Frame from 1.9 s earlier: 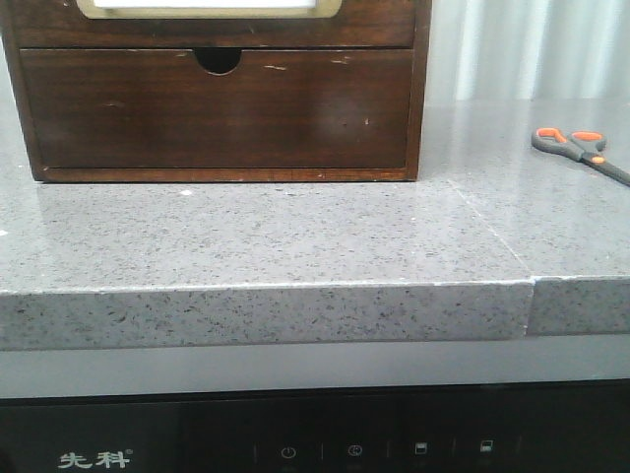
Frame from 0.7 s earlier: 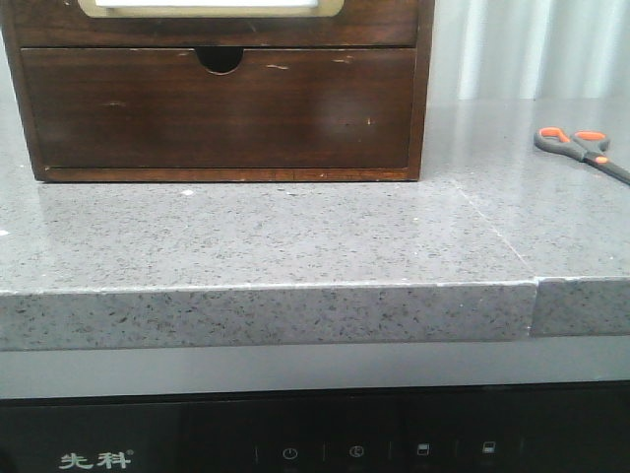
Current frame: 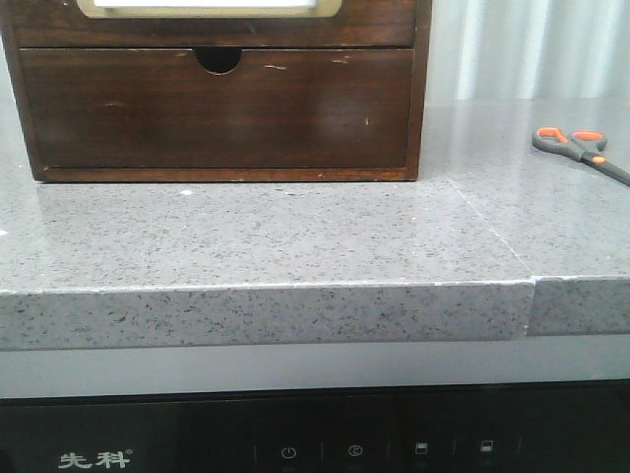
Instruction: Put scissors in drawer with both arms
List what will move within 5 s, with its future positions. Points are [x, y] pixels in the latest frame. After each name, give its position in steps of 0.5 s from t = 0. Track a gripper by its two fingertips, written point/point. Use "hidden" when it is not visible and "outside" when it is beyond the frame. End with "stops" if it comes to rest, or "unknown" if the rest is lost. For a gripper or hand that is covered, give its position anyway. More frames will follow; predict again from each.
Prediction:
wooden drawer with white handle: [214, 23] [214, 23] [214, 23] [214, 23] [214, 23] [214, 23] [214, 23] [219, 24] [231, 30] [236, 36] [236, 37]
left gripper: outside outside outside outside outside [108, 42]/[103, 0] [129, 22]/[124, 0] [115, 20]/[110, 0] [49, 24]/[44, 0] [33, 44]/[26, 0] outside

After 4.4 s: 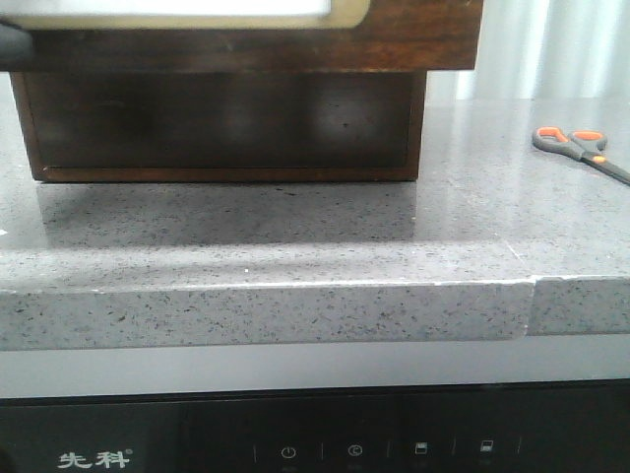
grey and orange scissors: [585, 152] [585, 152] [585, 152] [585, 152] [585, 152] [585, 152] [585, 152] [585, 152] [585, 152] [585, 152] [589, 104]
right gripper: outside outside outside outside outside outside outside [619, 150]/[607, 140] [606, 162]/[602, 151] [594, 174]/[597, 161] [609, 127]/[609, 116]

